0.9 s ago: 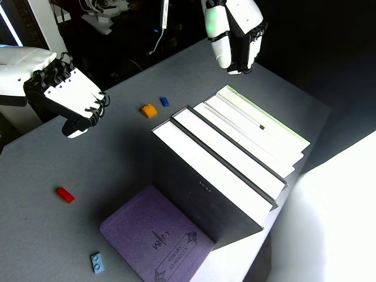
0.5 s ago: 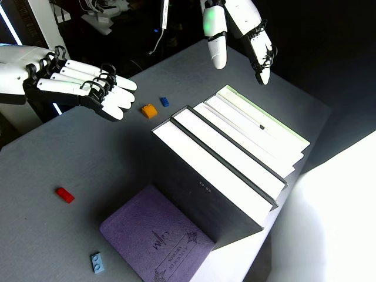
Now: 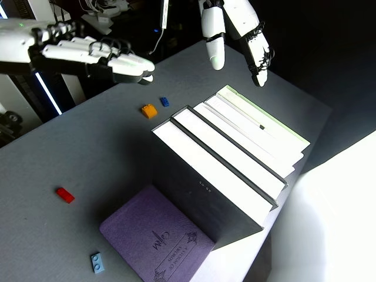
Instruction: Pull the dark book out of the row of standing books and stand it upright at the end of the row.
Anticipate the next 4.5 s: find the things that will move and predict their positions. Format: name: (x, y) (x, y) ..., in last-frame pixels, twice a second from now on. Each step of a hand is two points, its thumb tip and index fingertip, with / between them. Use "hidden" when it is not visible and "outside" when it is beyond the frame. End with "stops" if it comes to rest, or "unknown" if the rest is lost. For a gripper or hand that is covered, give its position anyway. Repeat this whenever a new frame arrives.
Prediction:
dark hardcover book: (216, 174) (216, 174) (216, 174) (215, 174) (211, 168) (199, 153) (183, 144) (170, 145) (165, 152) (164, 153)
left robot hand: (82, 66)/(151, 78) (94, 56)/(169, 89) (115, 65)/(191, 99) (120, 79)/(192, 108) (114, 80)/(185, 108) (95, 65)/(164, 95) (83, 77)/(141, 106) (77, 100)/(122, 126) (71, 103)/(111, 126) (56, 68)/(111, 97)
right robot hand: (218, 67)/(261, 85) (213, 68)/(256, 87) (215, 65)/(256, 83) (216, 64)/(258, 83) (216, 63)/(259, 83) (215, 63)/(259, 83) (211, 65)/(254, 85) (208, 67)/(249, 88) stops

